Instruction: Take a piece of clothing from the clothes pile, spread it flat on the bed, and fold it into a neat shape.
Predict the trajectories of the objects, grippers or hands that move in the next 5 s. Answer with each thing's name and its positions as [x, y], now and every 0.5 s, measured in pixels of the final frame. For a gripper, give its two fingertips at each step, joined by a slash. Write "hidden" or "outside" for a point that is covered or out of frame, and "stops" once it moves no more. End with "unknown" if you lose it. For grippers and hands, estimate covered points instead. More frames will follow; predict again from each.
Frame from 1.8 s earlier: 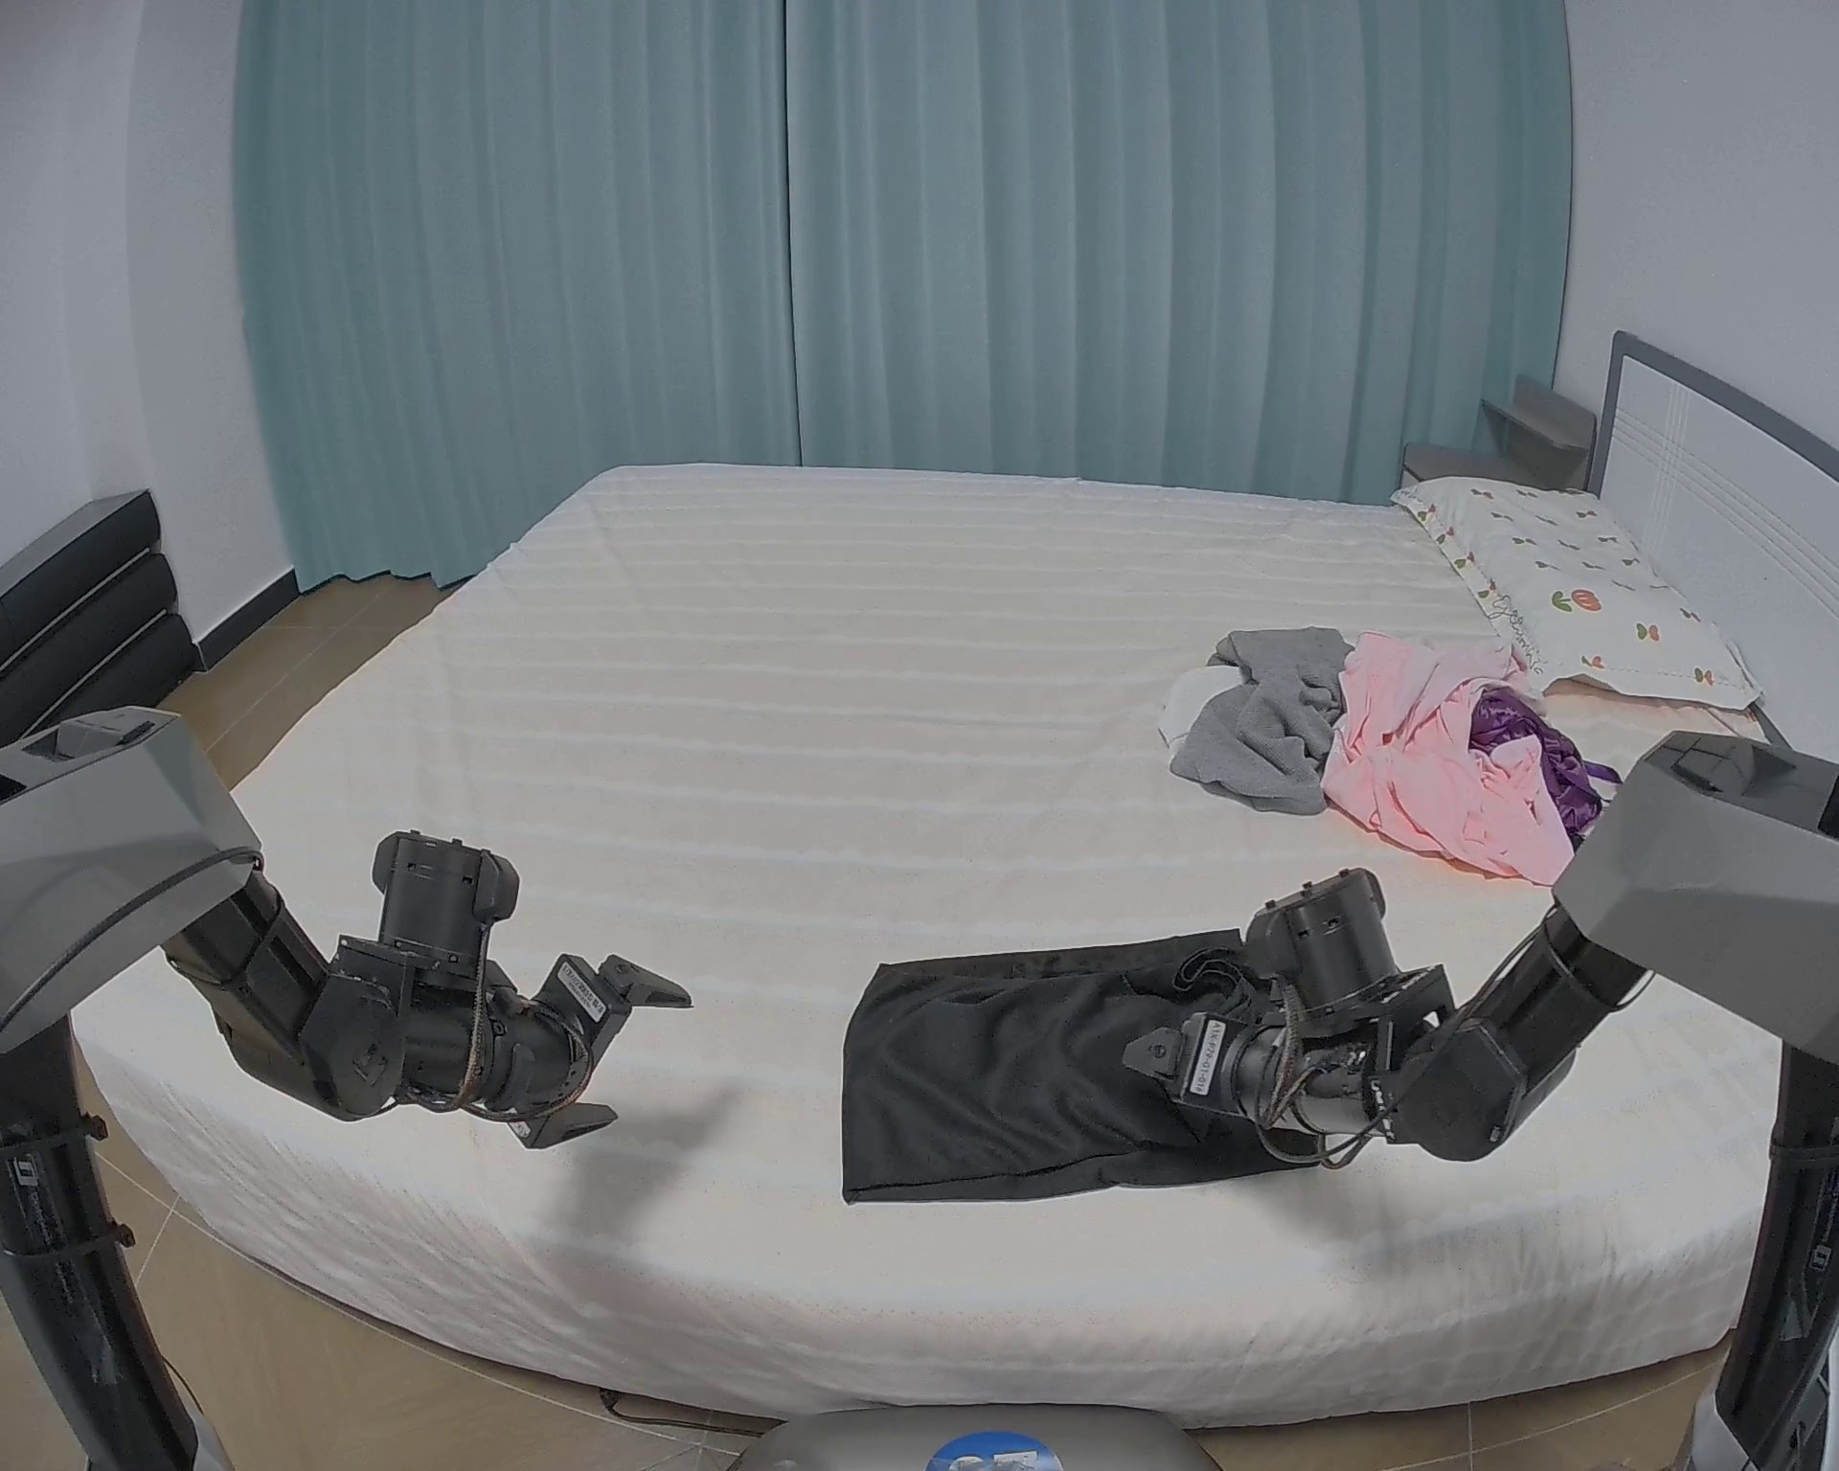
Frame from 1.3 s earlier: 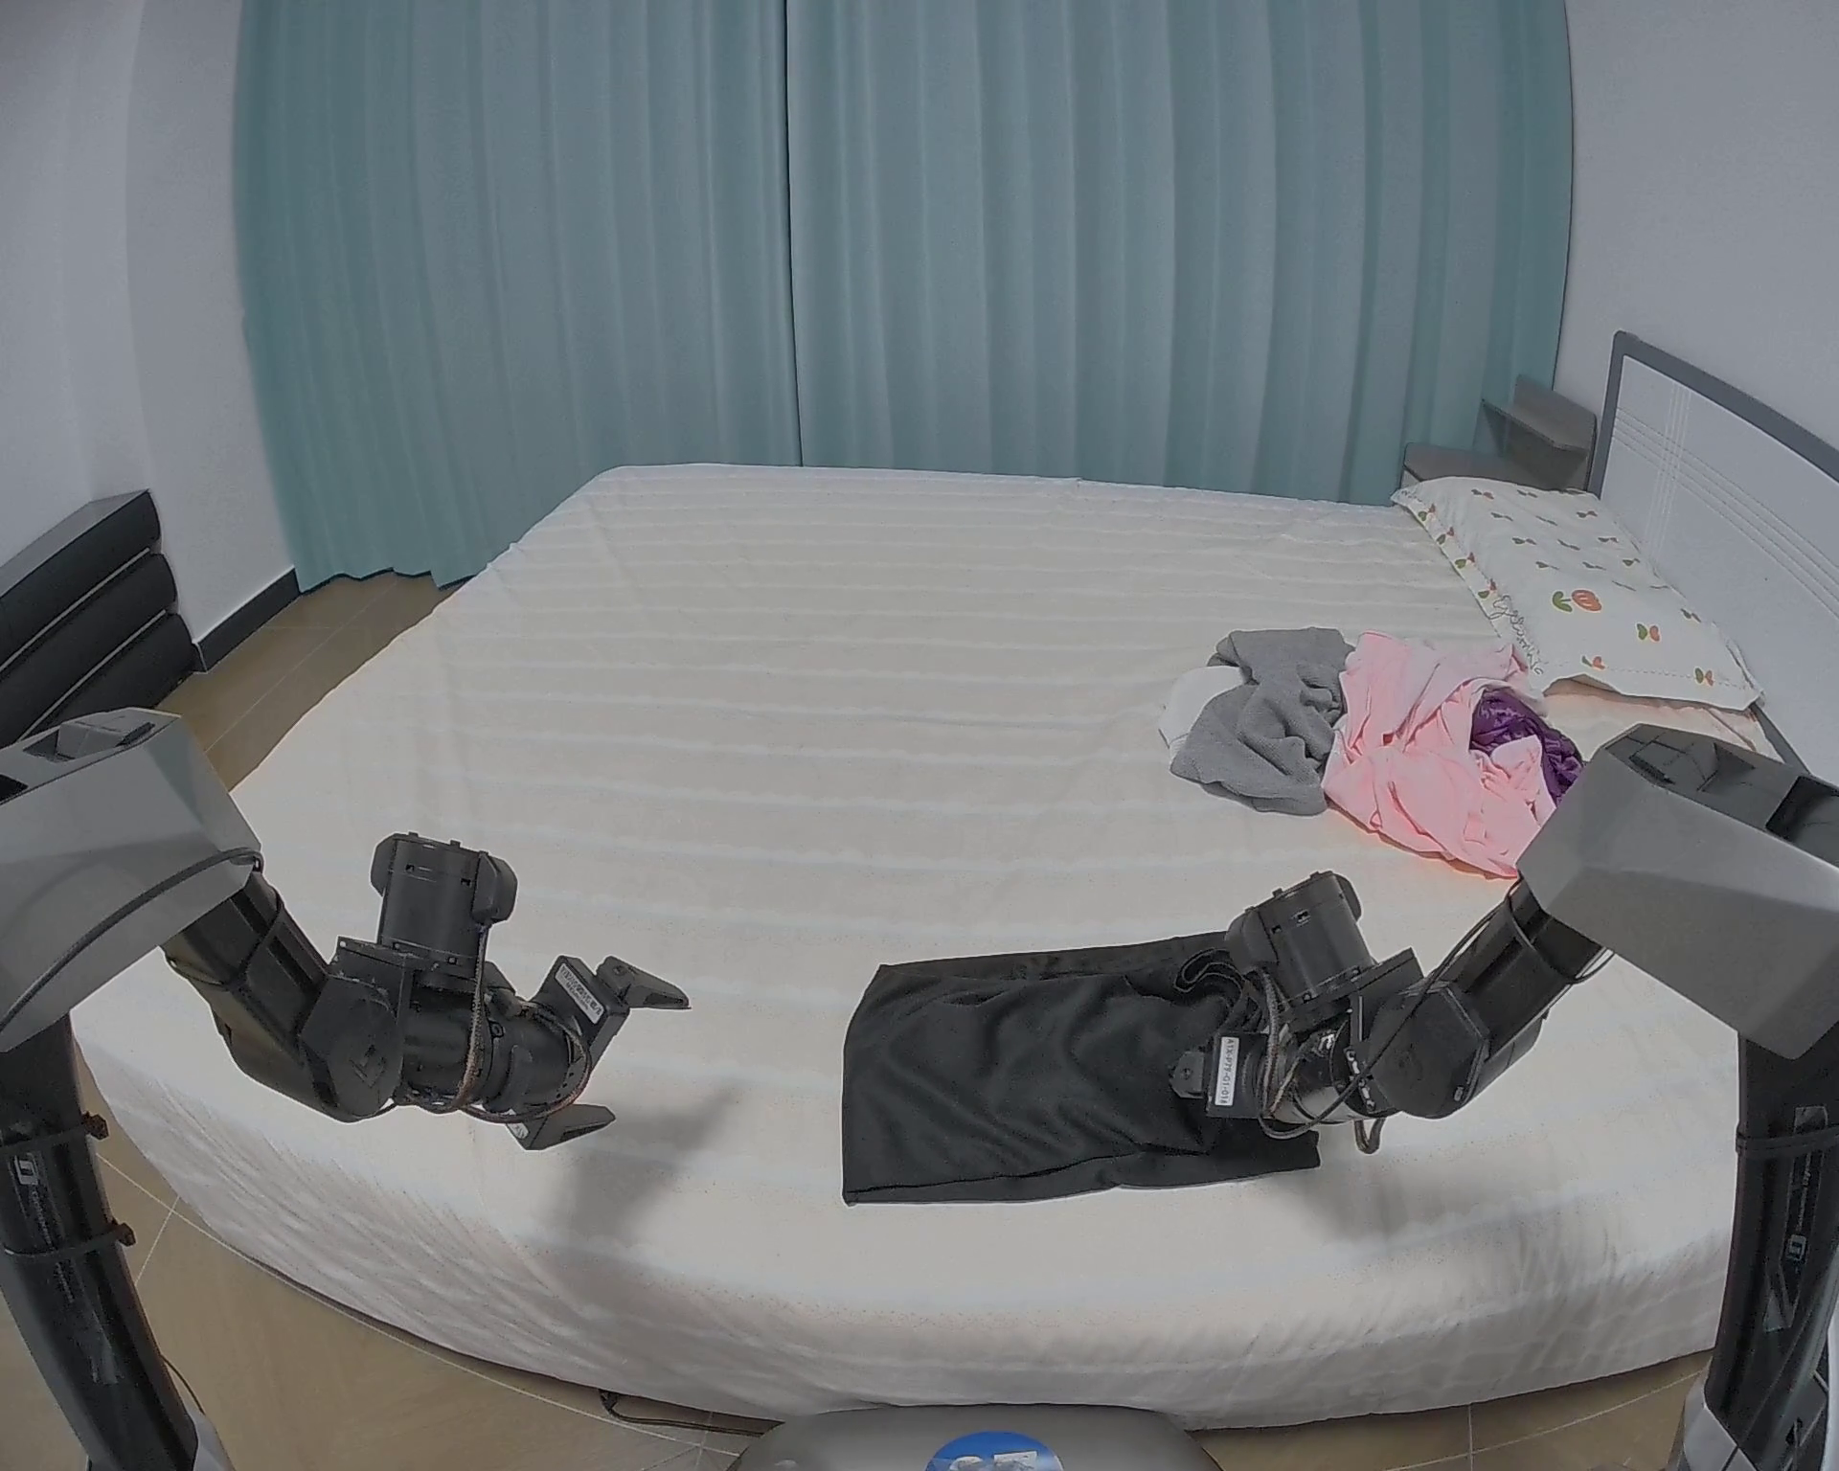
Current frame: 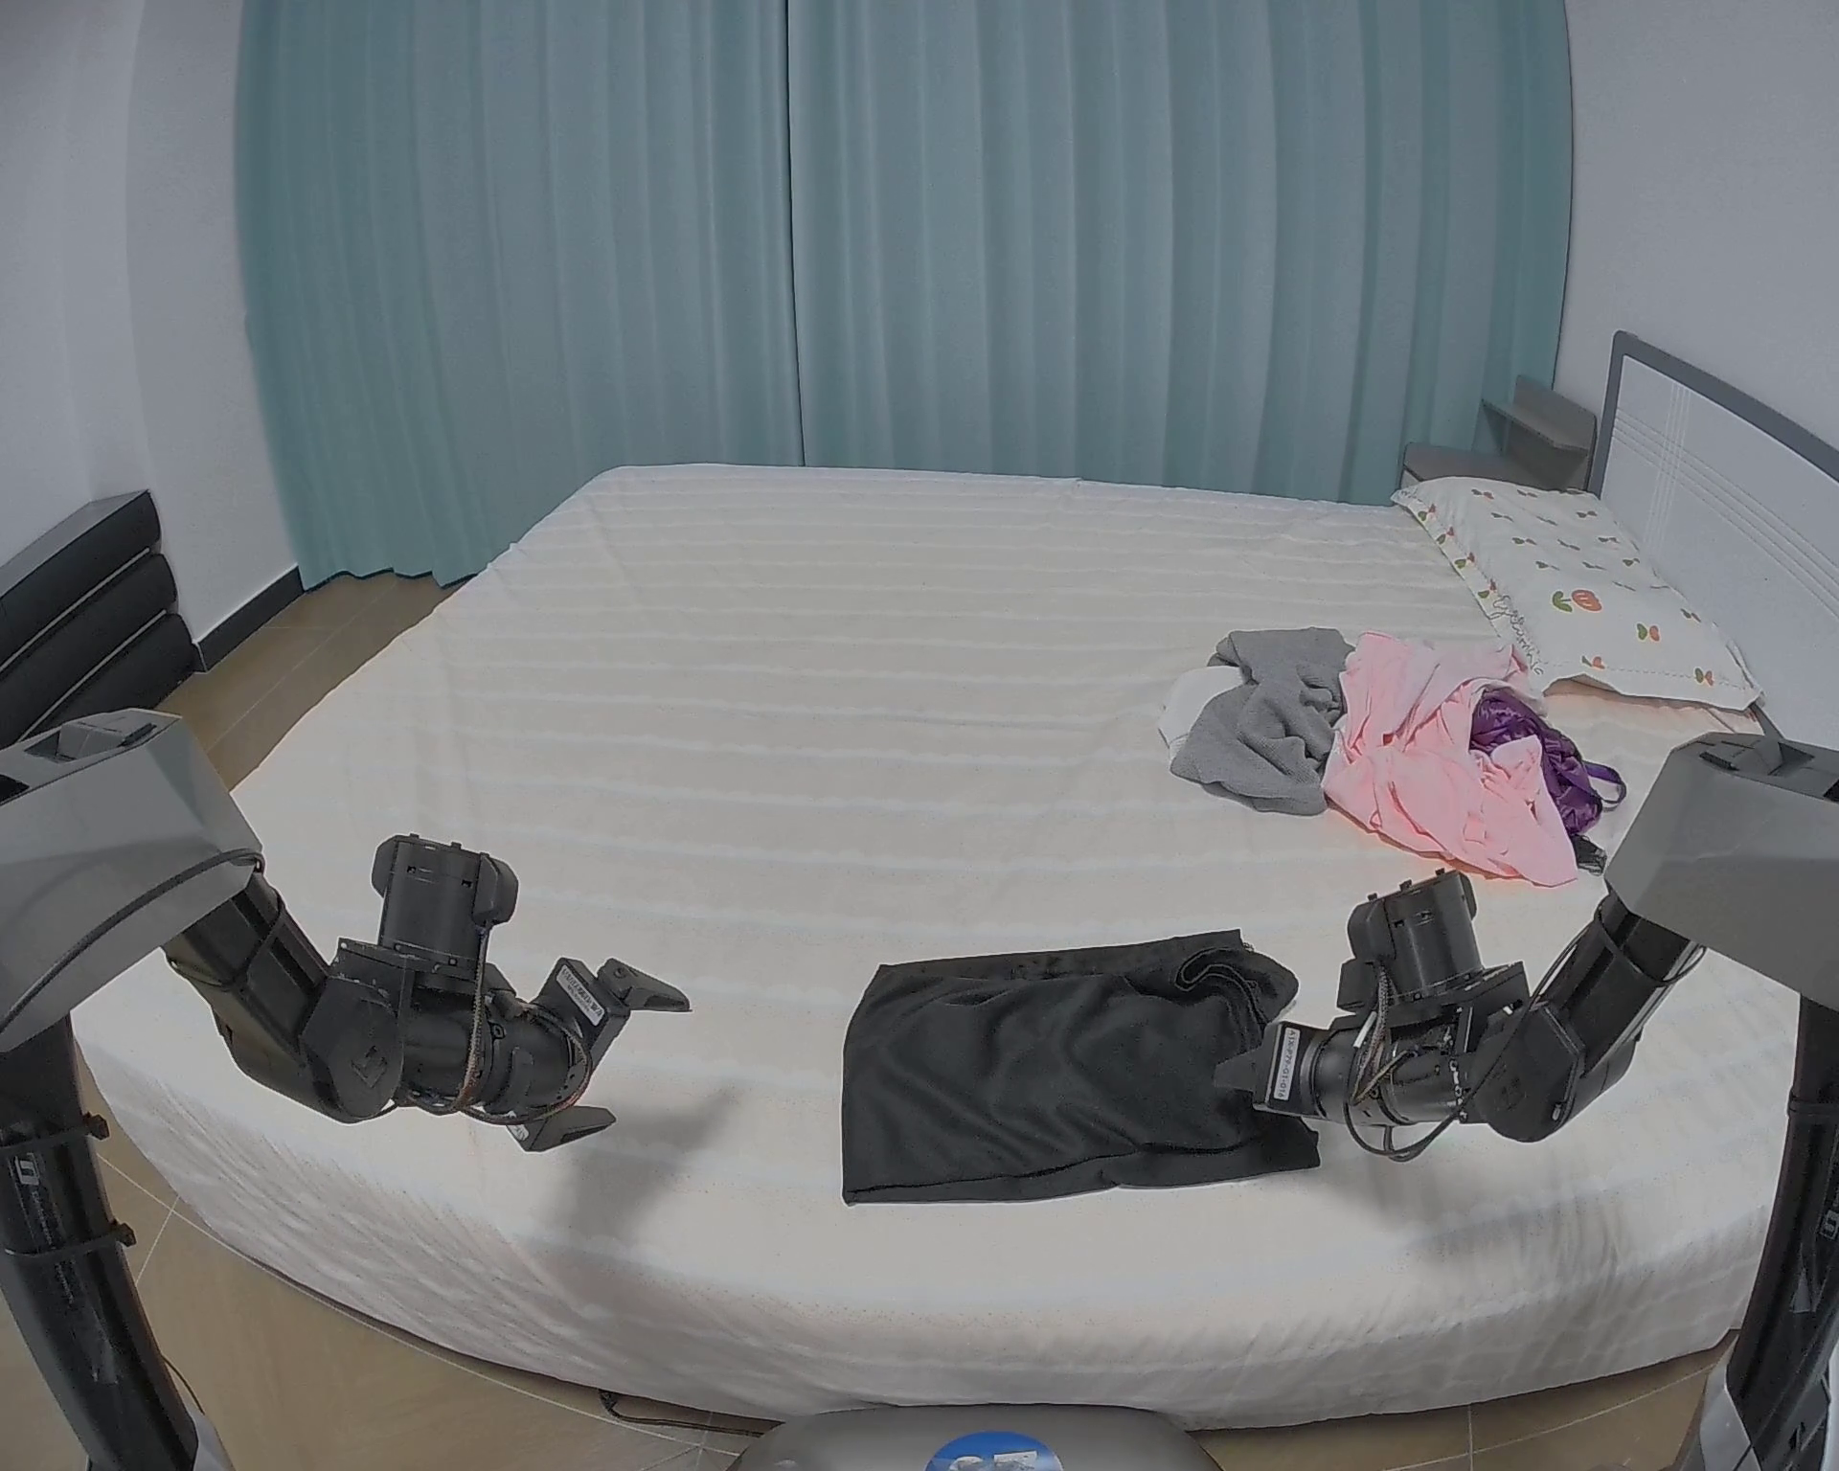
black folded garment: [1077, 1072] [1081, 1072] [1084, 1072] [1086, 1072] [1083, 1071] [1066, 1069] [1014, 1089] stops
robot's left gripper: [611, 1111]/[682, 1002] [612, 1110]/[682, 1001] [612, 1111]/[683, 1001] [612, 1108]/[683, 999] [619, 1112]/[691, 1003] [629, 1118]/[703, 1009] [635, 1120]/[712, 1013] [674, 1071]/[759, 970] [734, 1010]/[829, 931] [770, 1025]/[866, 953] [798, 992]/[811, 982]
robot's right gripper: [1226, 1075]/[1293, 1088] [1308, 1113]/[1313, 1114] [1312, 1120]/[1359, 1126] [1257, 994]/[1361, 1035] [1229, 967]/[1329, 1017] [1229, 970]/[1329, 1020] [1211, 968]/[1310, 1025] [1184, 966]/[1281, 1021] [1150, 945]/[1248, 1000] [1185, 975]/[1191, 979] [1211, 966]/[1216, 969]

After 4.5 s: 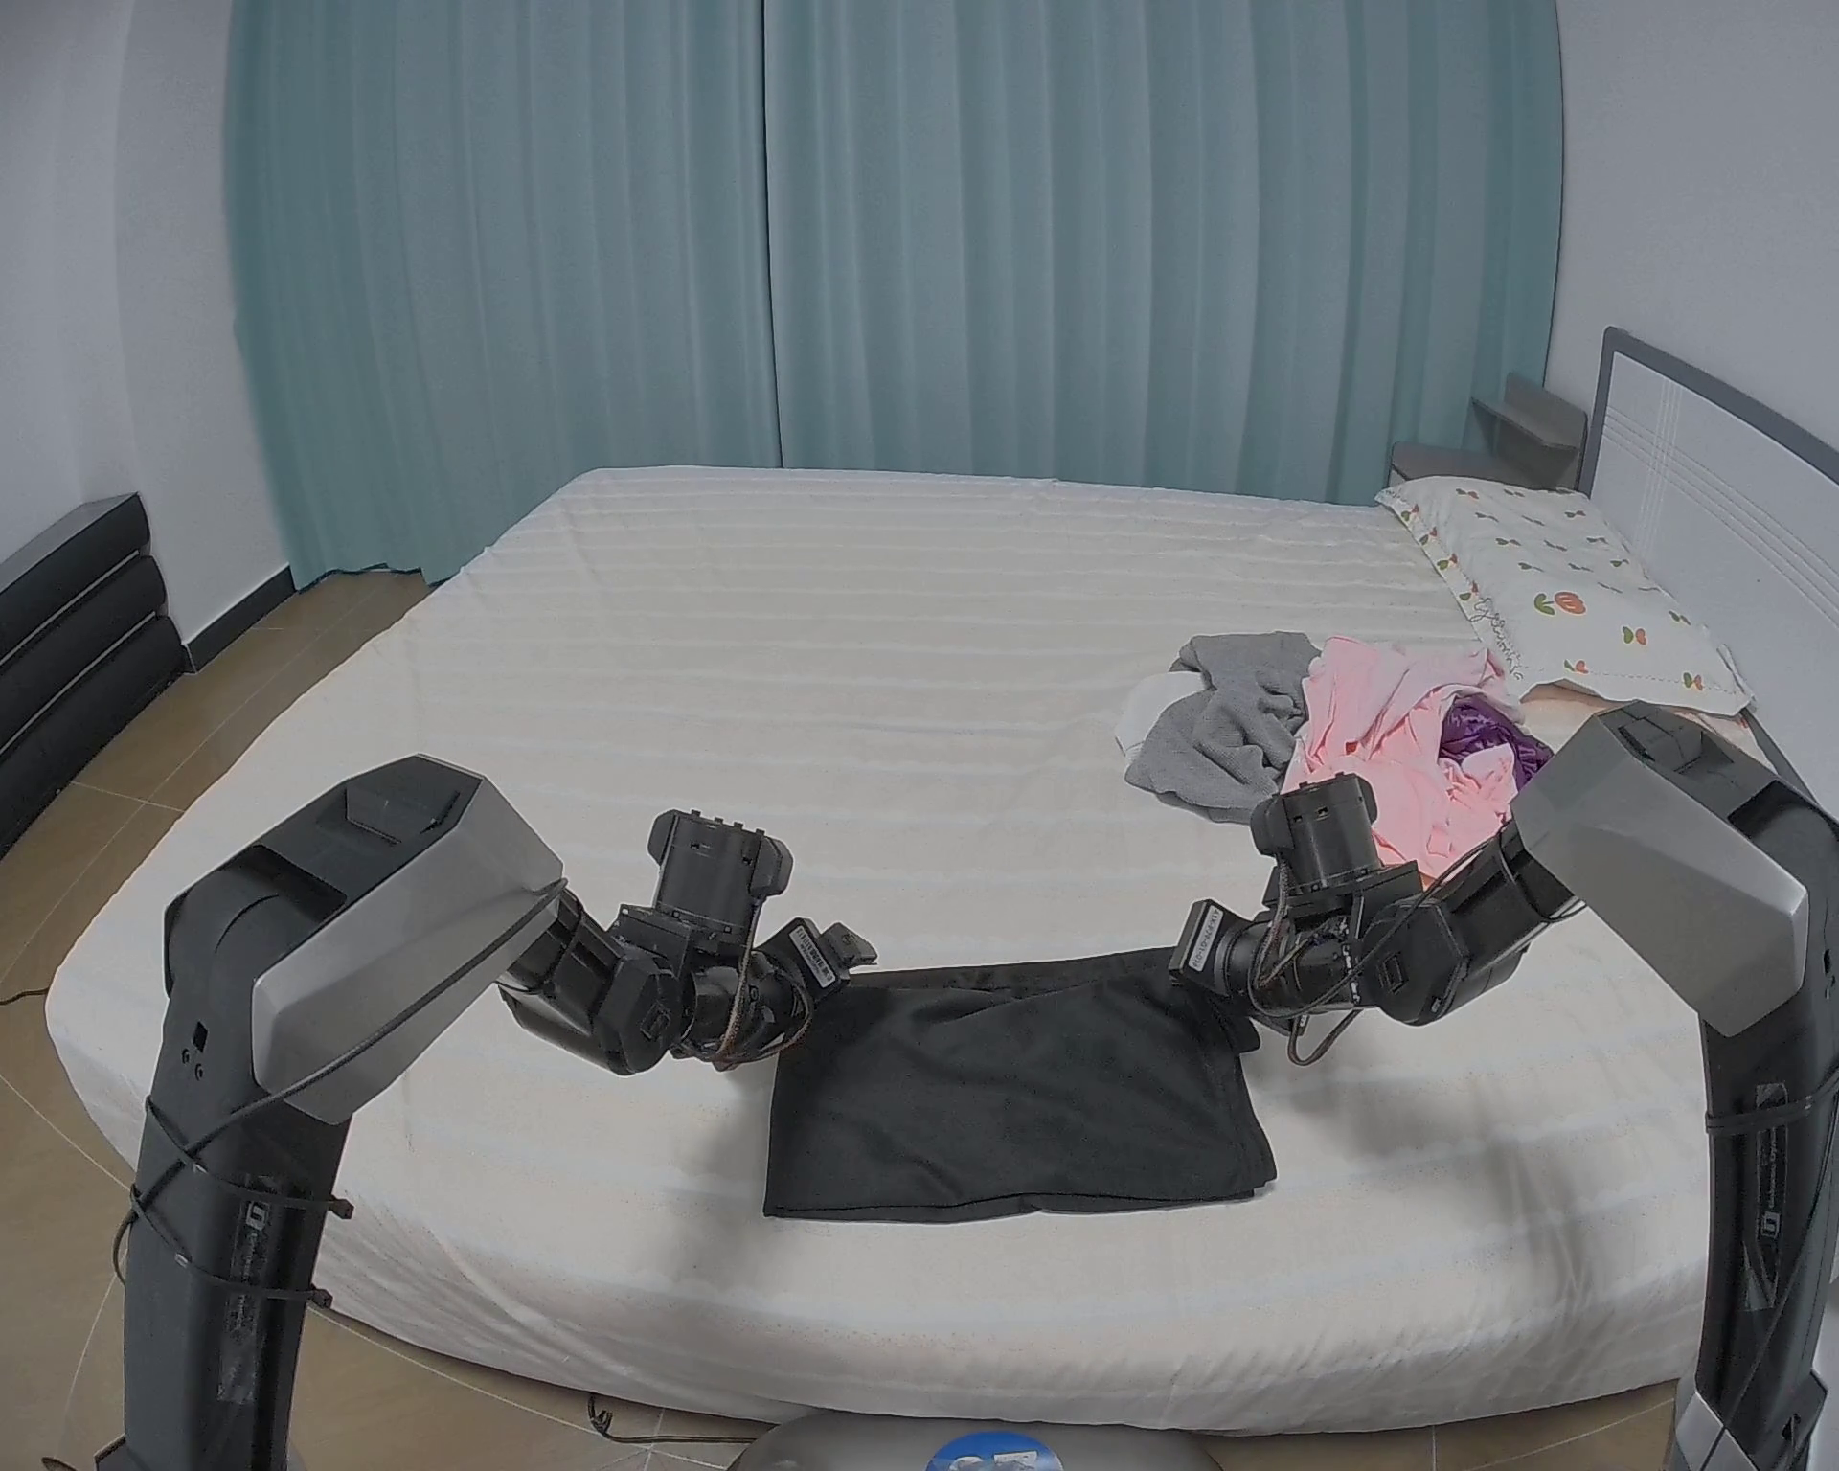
robot's left gripper: [770, 1025]/[866, 953] [798, 992]/[811, 982] [773, 984]/[778, 980] [737, 976]/[794, 932] [700, 987]/[792, 904] [665, 1020]/[756, 927] [658, 1050]/[745, 953] [663, 1062]/[747, 963] [666, 1072]/[750, 972] [666, 1074]/[750, 974] [696, 1009]/[775, 911]
robot's right gripper: [1185, 975]/[1191, 979] [1211, 966]/[1216, 969] [1205, 959]/[1210, 962] [1166, 917]/[1240, 964] [1178, 948]/[1275, 1007] [1203, 1054]/[1295, 1091] [1271, 1110]/[1276, 1112] [1209, 1028]/[1305, 1067] [1156, 902]/[1247, 957] [1210, 920]/[1215, 924] [1232, 911]/[1236, 915]

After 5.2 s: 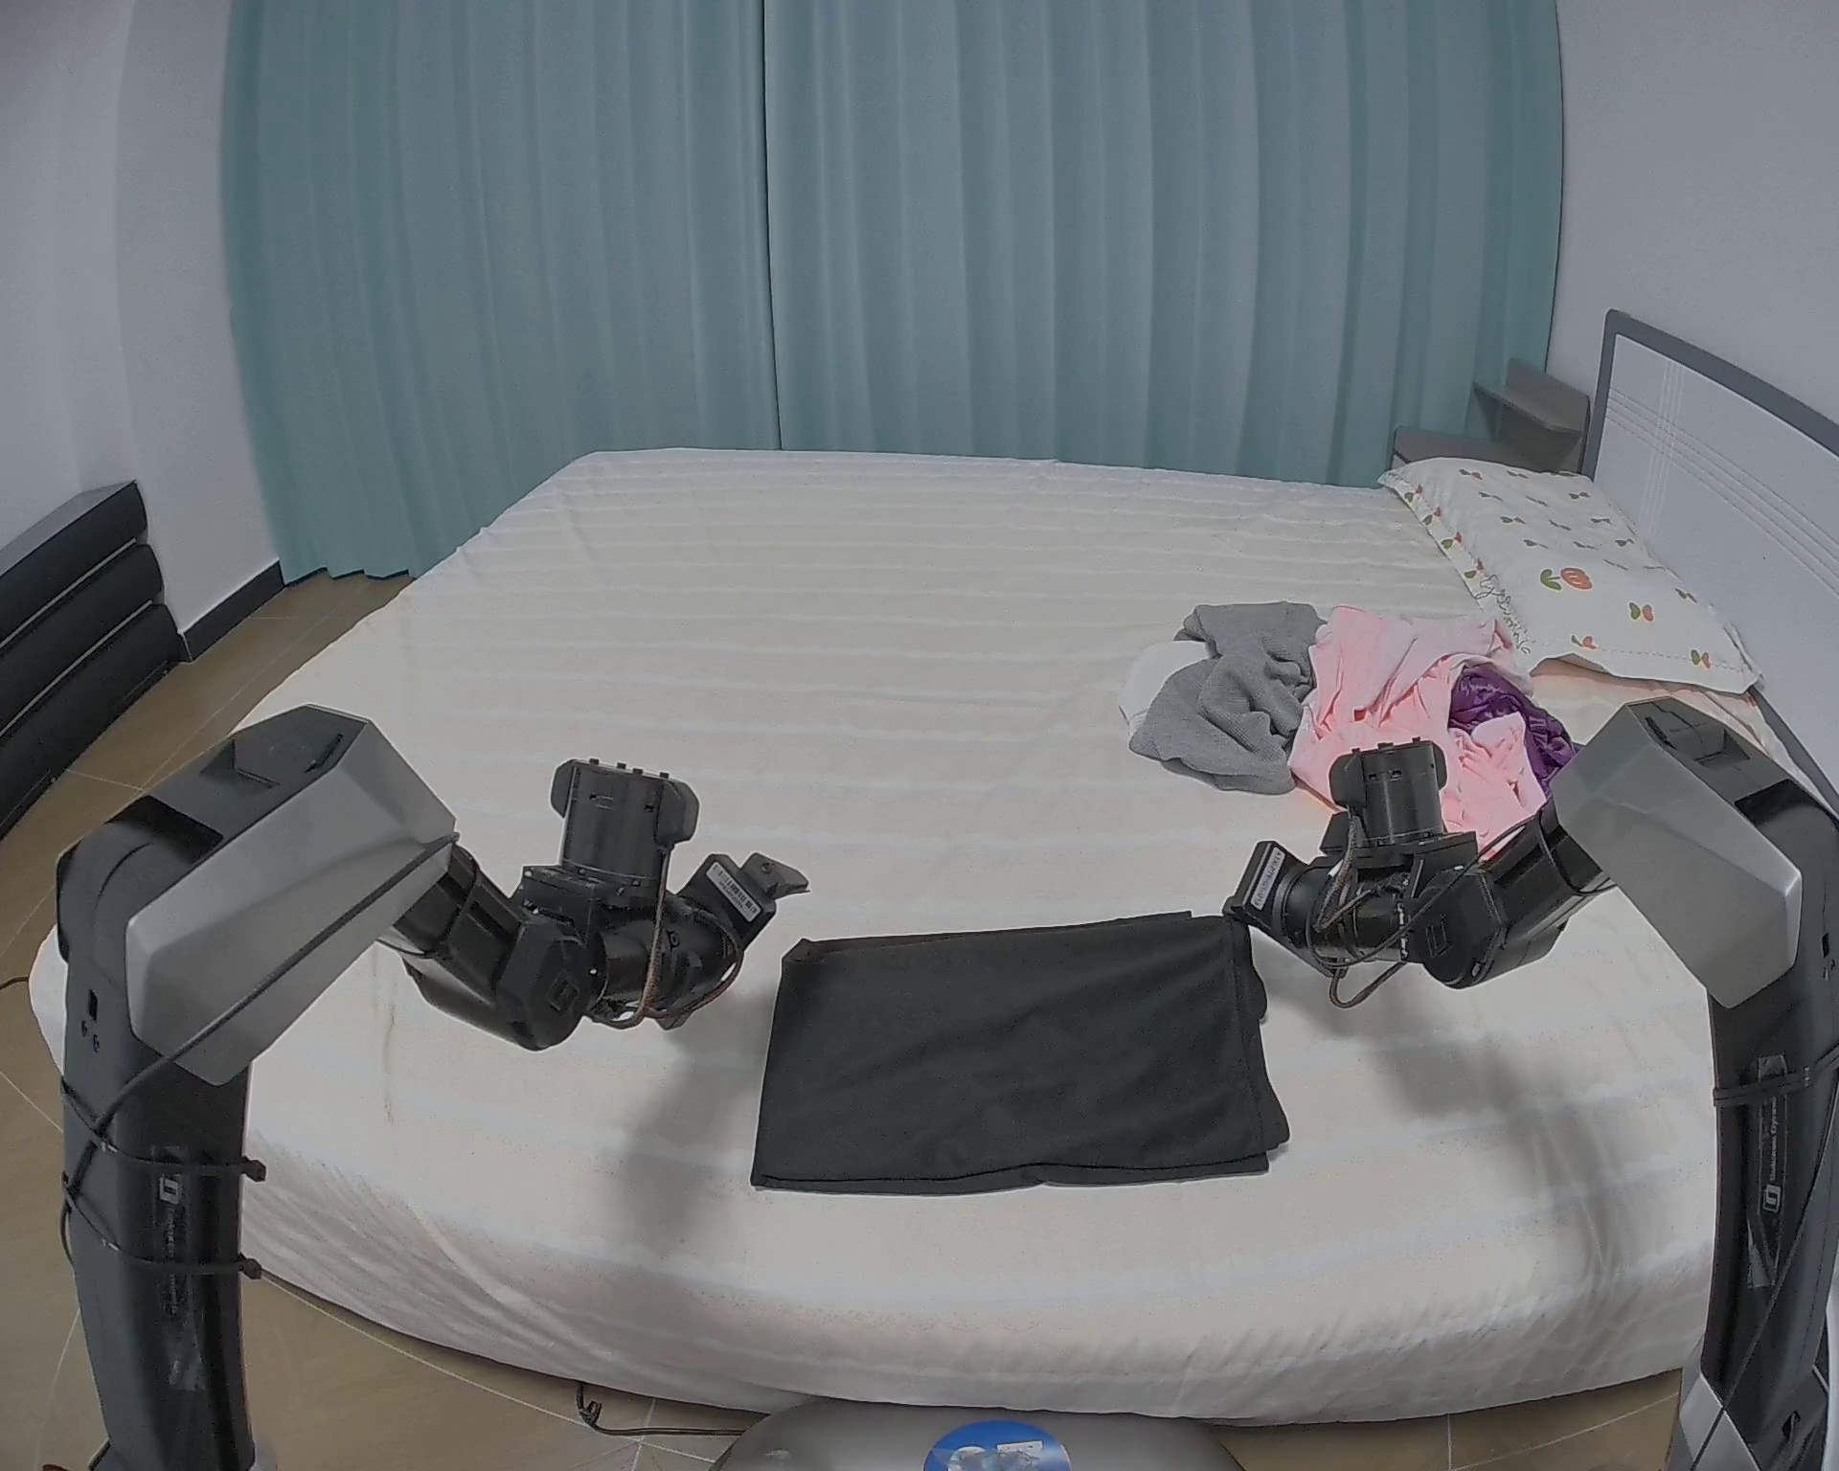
black folded garment: [1014, 1057] [1014, 1057] [1012, 1055] [1008, 1054] [1006, 1054] [1006, 1052] [1006, 1039] [1000, 1016] [958, 1022] [917, 1029] [917, 1029]
robot's left gripper: [718, 975]/[798, 881] [779, 977]/[849, 907] [776, 939]/[781, 934] [765, 935]/[770, 930] [723, 979]/[803, 895] [670, 1068]/[754, 976] [659, 1115]/[741, 1017] [672, 1093]/[747, 987] [665, 1040]/[738, 934] [643, 1023]/[726, 941] [678, 1022]/[746, 957]
robot's right gripper: [1231, 910]/[1236, 913] [1230, 908]/[1235, 911] [1230, 904]/[1234, 907] [1221, 901]/[1226, 904] [1188, 874]/[1270, 939] [1251, 942]/[1327, 1016] [1280, 988]/[1341, 1083] [1273, 993]/[1335, 1087] [1273, 991]/[1335, 1086] [1271, 1000]/[1333, 1094] [1269, 1008]/[1331, 1101]

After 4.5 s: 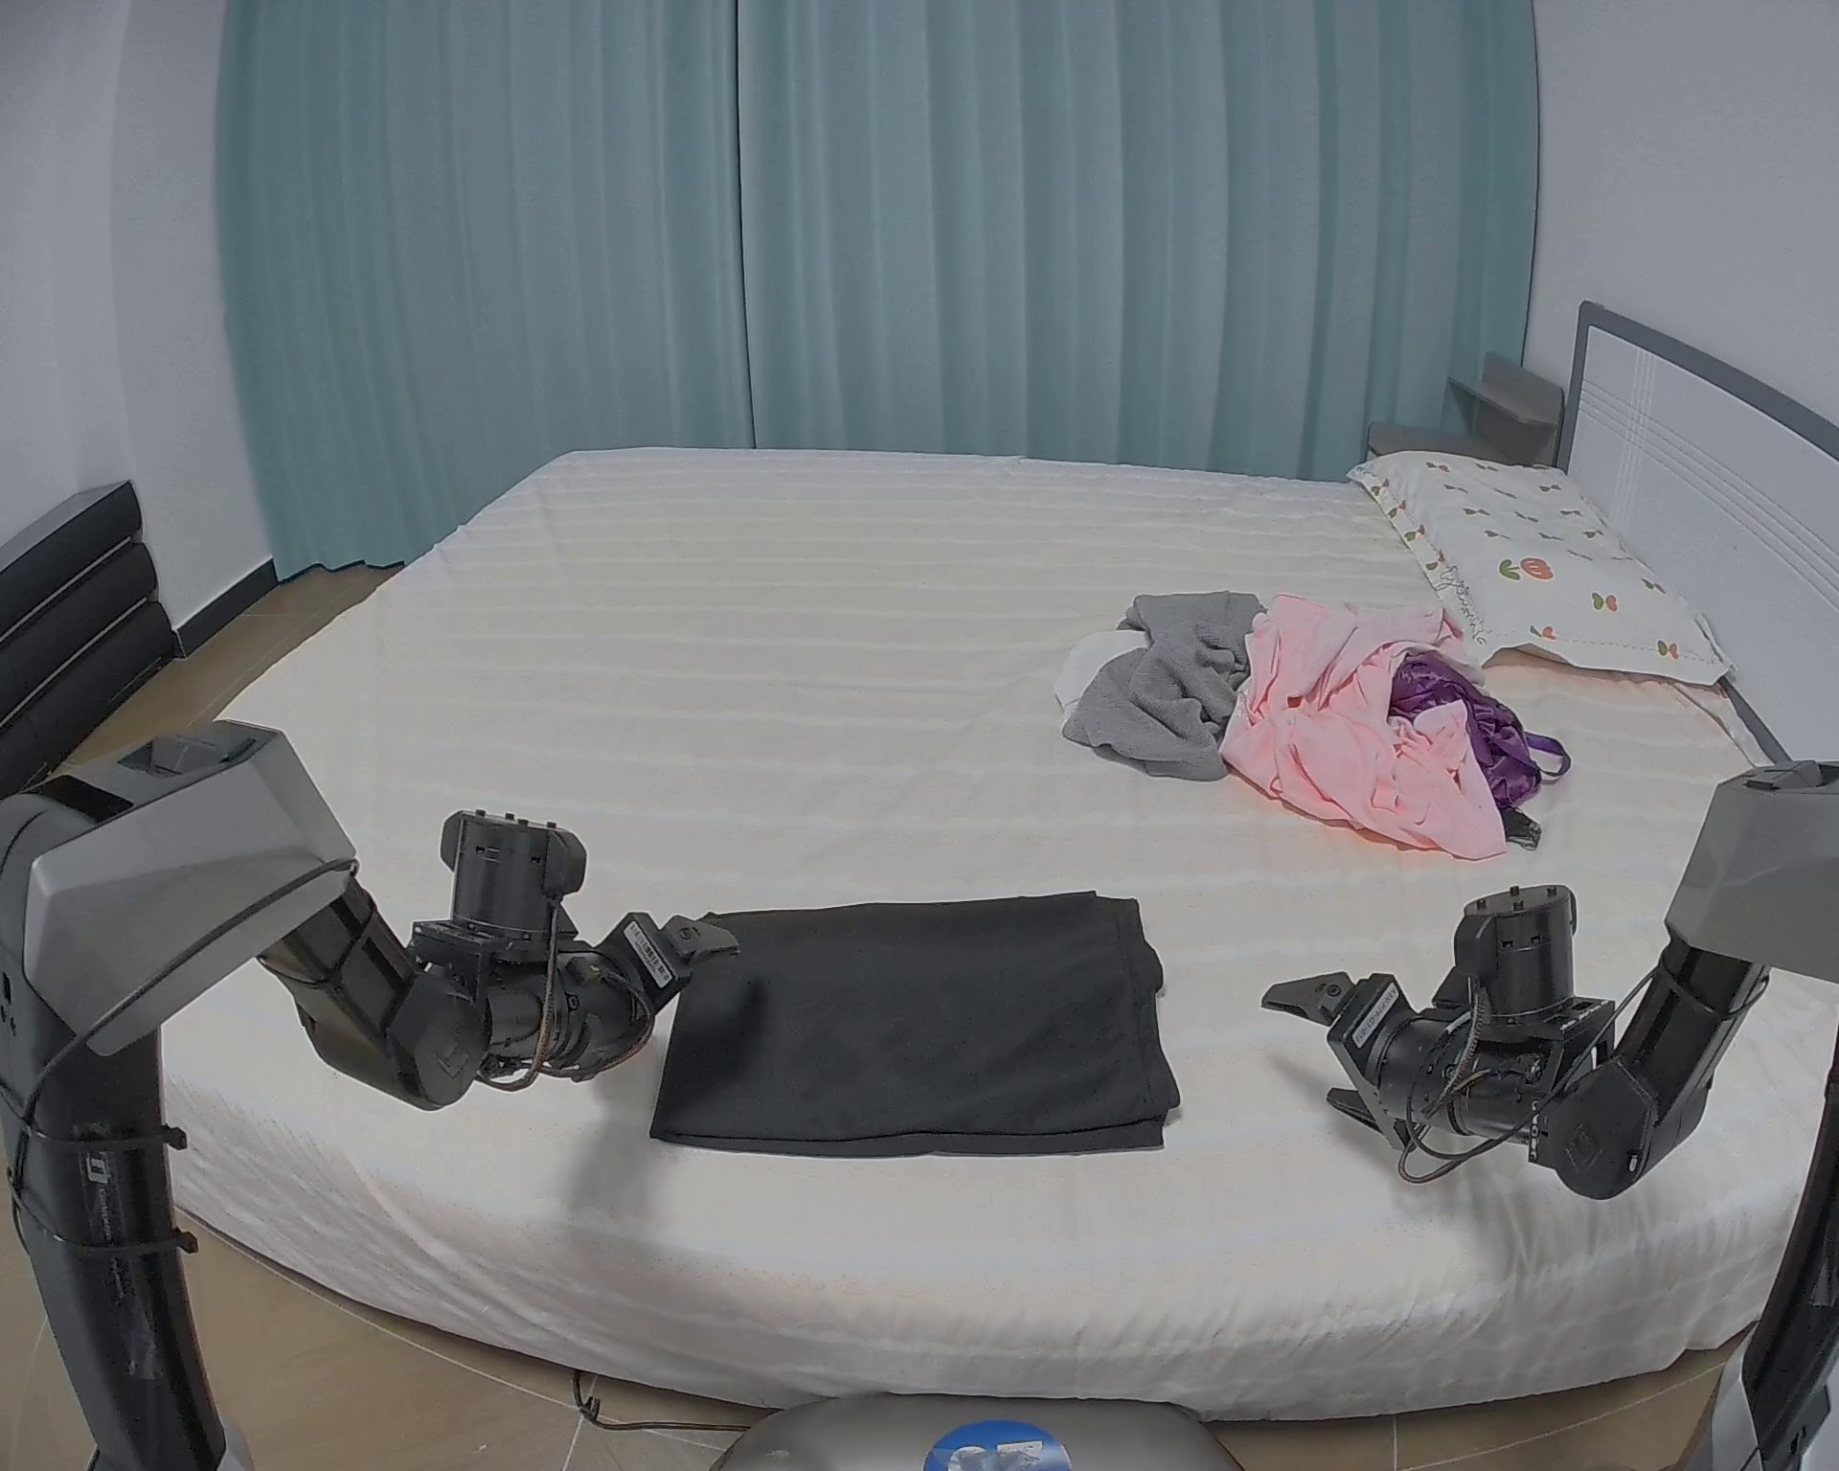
robot's left gripper: [643, 1023]/[726, 941] [678, 1022]/[746, 957] [698, 995]/[703, 990] [693, 993]/[698, 988] [678, 983]/[683, 978] [663, 971]/[668, 965] [658, 965]/[663, 959] [654, 961]/[659, 956] [654, 977]/[668, 958] [606, 1019]/[667, 914] [508, 932]/[551, 812]
robot's right gripper: [1271, 1000]/[1333, 1094] [1269, 1008]/[1331, 1101] [1268, 1010]/[1331, 1103] [1264, 1015]/[1328, 1107] [1261, 1018]/[1324, 1110] [1261, 1020]/[1325, 1112] [1256, 1018]/[1320, 1110] [1253, 1020]/[1317, 1112] [1251, 1018]/[1316, 1110] [1253, 1020]/[1317, 1112] [1301, 945]/[1355, 1047]

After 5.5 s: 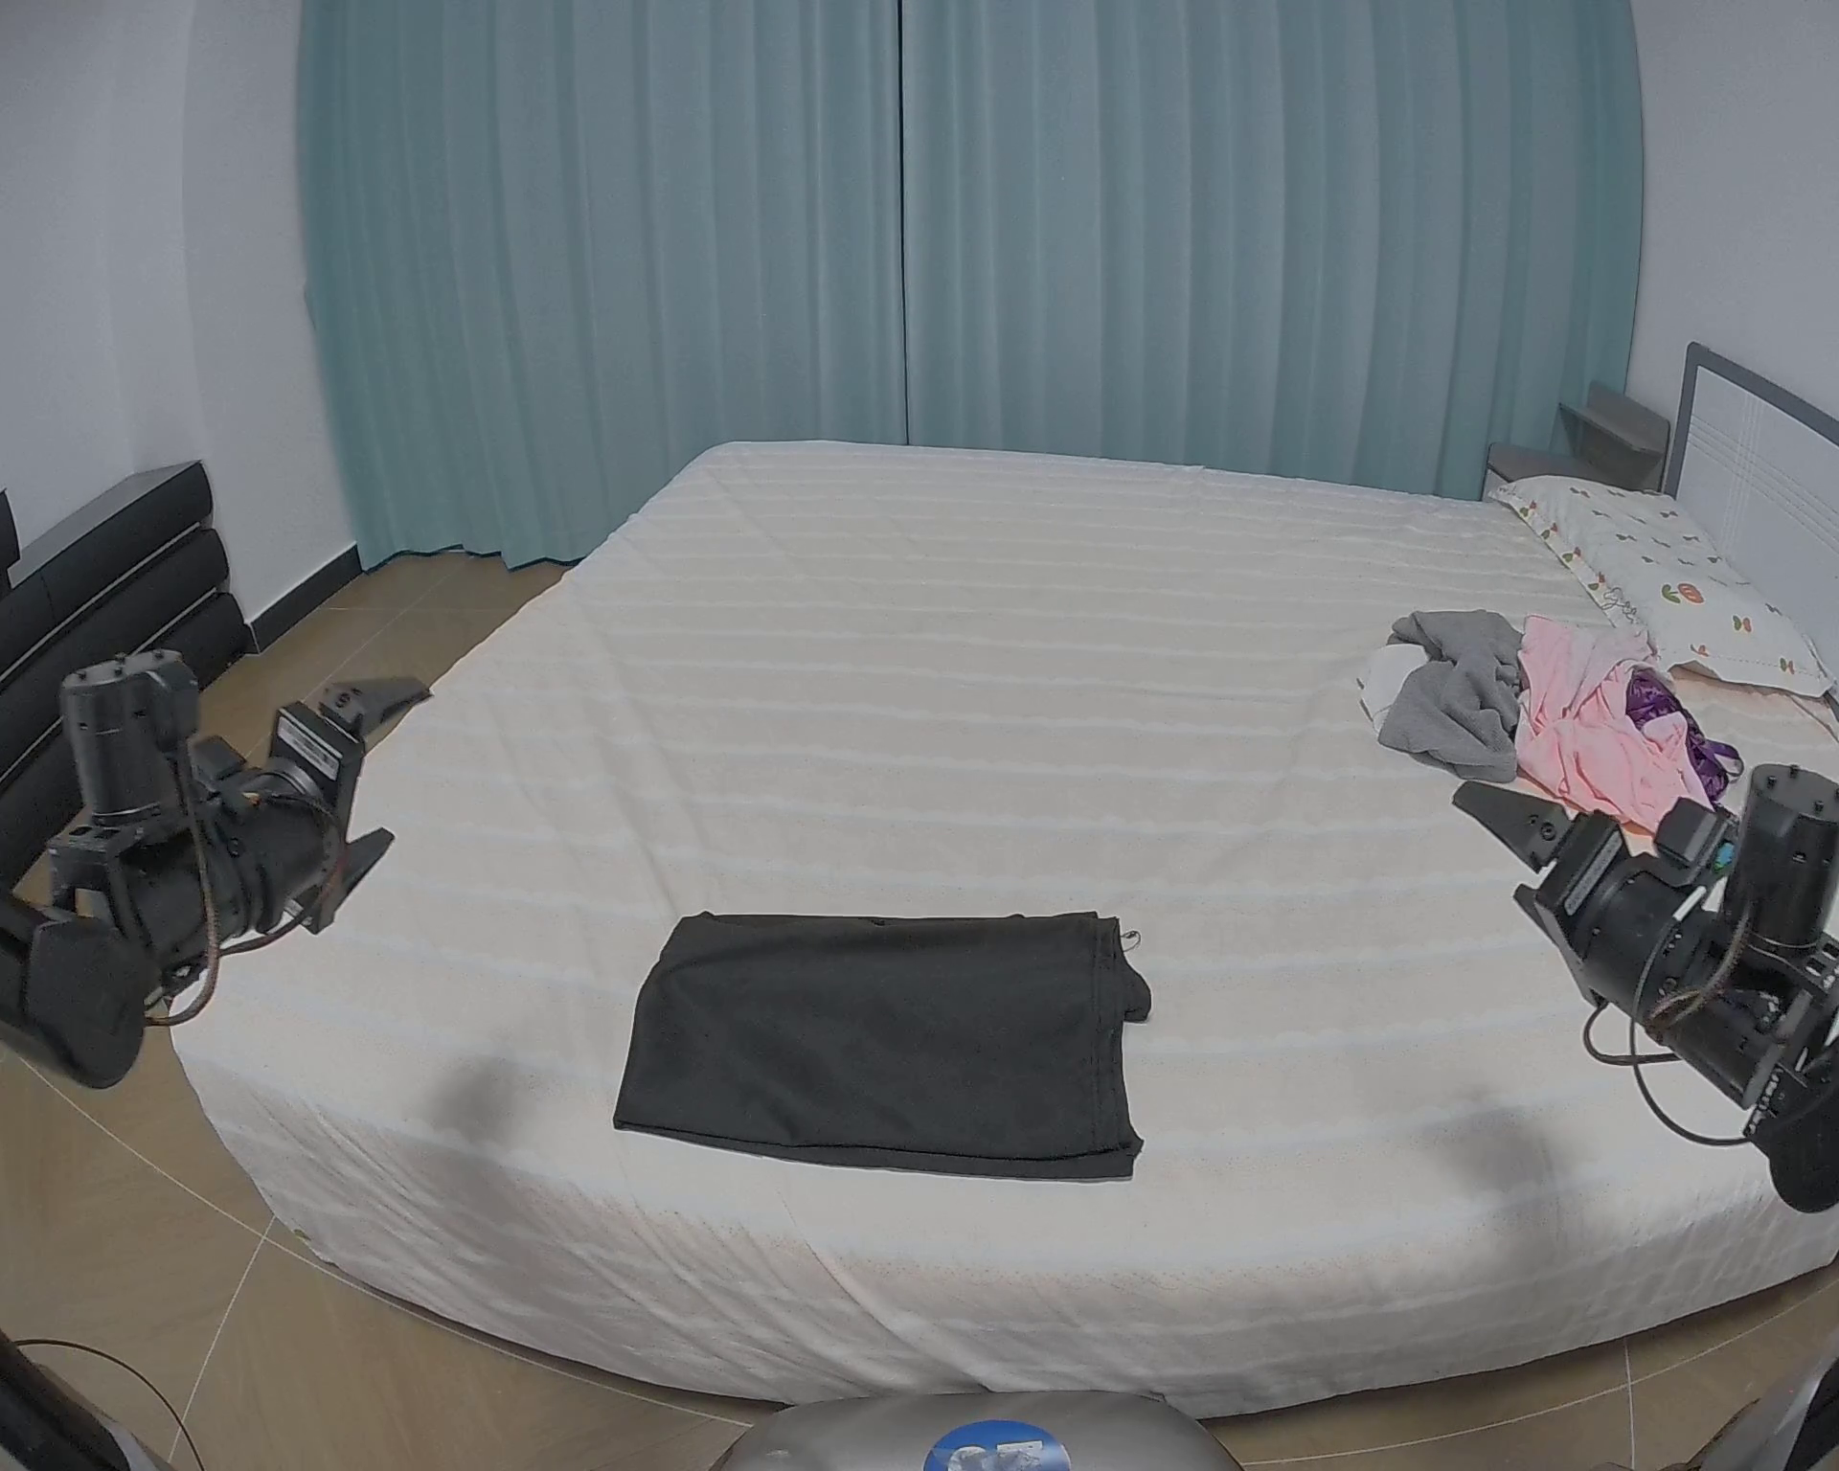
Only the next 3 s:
robot's left gripper: [388, 832]/[421, 690] [183, 811]/[220, 687] [20, 943]/[79, 911] outside/[49, 1171] [35, 1179]/[163, 1248] [77, 1209]/[198, 1279] [115, 1235]/[244, 1321]
robot's right gripper: [1464, 798]/[1521, 896] [1665, 855]/[1735, 880] [1735, 1125]/[1823, 1070] outside [1769, 1198]/outside [1719, 1246]/[1817, 1182] [1721, 1244]/[1818, 1180]

